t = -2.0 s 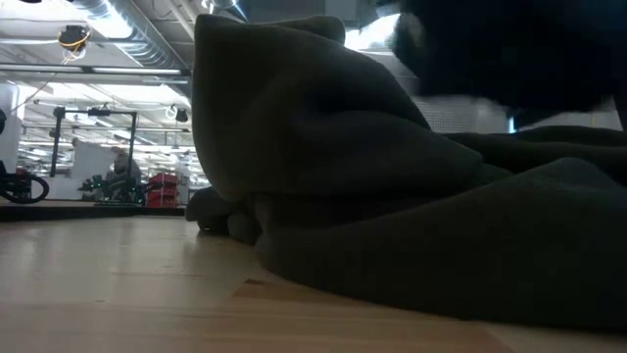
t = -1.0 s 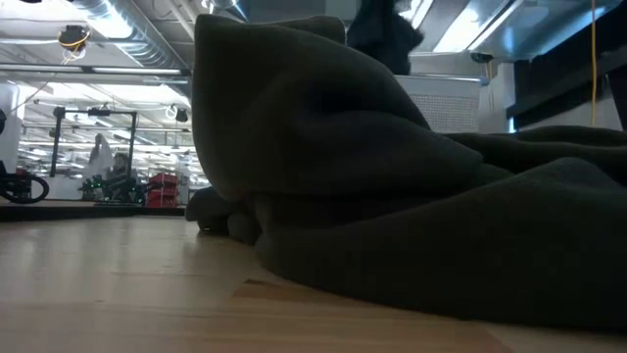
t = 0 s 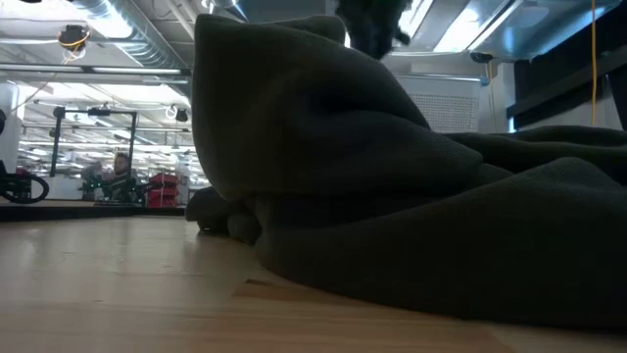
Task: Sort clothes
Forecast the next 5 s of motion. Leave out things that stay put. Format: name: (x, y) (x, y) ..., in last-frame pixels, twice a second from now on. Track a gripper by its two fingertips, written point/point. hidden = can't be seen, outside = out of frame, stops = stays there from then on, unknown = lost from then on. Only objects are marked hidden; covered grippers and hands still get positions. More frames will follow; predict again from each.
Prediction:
black garment: hidden hidden hidden hidden hidden hidden (539, 98) (465, 72) (394, 47) (372, 39) hidden
right gripper: (361, 59)/(378, 61) (444, 38)/(457, 41) (527, 37)/(535, 39) (604, 117)/(612, 109) (611, 168)/(625, 165) (616, 149)/(625, 147) outside outside outside outside (400, 113)/(417, 113)

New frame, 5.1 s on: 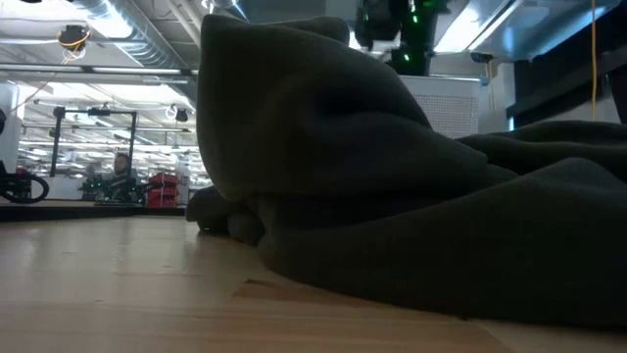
olive green sweatshirt: (424, 189) (424, 189) (424, 189) (424, 189) (424, 189) (425, 190) (429, 191) (441, 167) (423, 139) (424, 145) (436, 167)
right gripper: (400, 113)/(417, 113) (398, 73)/(411, 75) outside (380, 12)/(396, 19) (364, 69)/(404, 76) (364, 159)/(390, 165) (374, 167)/(384, 169) outside outside outside (354, 32)/(364, 36)

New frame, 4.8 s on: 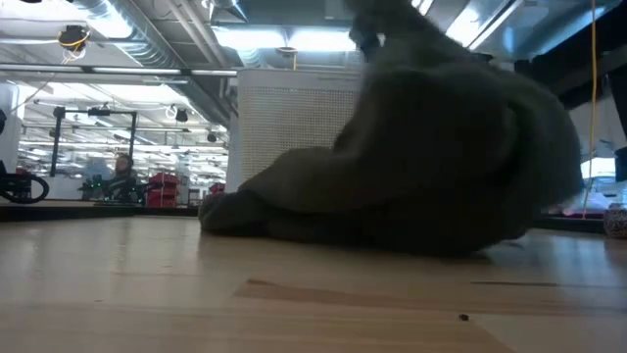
olive green sweatshirt: (431, 162) (441, 172) (443, 174) (443, 174) (443, 174) (435, 171) (416, 171) (403, 142) (390, 112) (377, 83) (367, 93)
right gripper: (364, 41)/(372, 45) (343, 24)/(357, 27) outside (505, 51)/(518, 47) (490, 102)/(509, 108) (446, 132)/(470, 142) (411, 132)/(427, 142) outside outside outside outside

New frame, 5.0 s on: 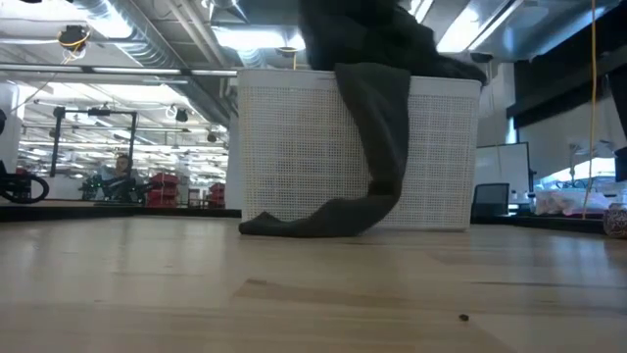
olive green sweatshirt: (367, 93) (364, 99) (361, 103) (358, 104) (353, 106) (349, 107) (346, 110) (350, 122) (354, 133) (358, 142) (358, 139)
right gripper: outside (318, 14)/(328, 16) outside outside outside outside (361, 167)/(373, 174) (364, 147)/(378, 153) (366, 128)/(382, 132) (378, 102)/(396, 106) (428, 46)/(444, 60)

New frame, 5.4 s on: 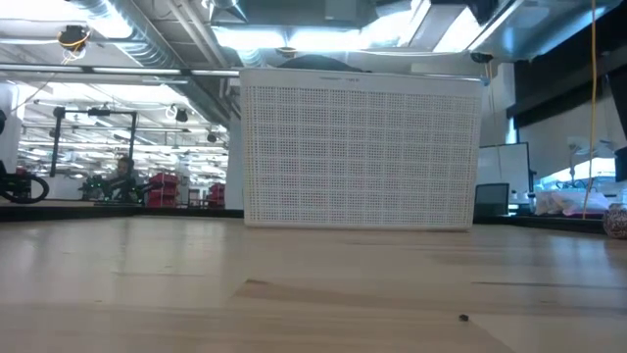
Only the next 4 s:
left gripper: outside (182, 16)/(220, 0) (172, 43)/(214, 18) (156, 89)/(203, 48) (133, 118)/(184, 74) (124, 120)/(168, 79) stops
right gripper: (468, 2)/(483, 24) (491, 43)/(507, 96) (500, 72)/(521, 130) (500, 93)/(528, 139) (500, 103)/(530, 144) (501, 109)/(532, 147) (502, 112)/(533, 149) (503, 115)/(533, 151) (504, 118)/(534, 152)

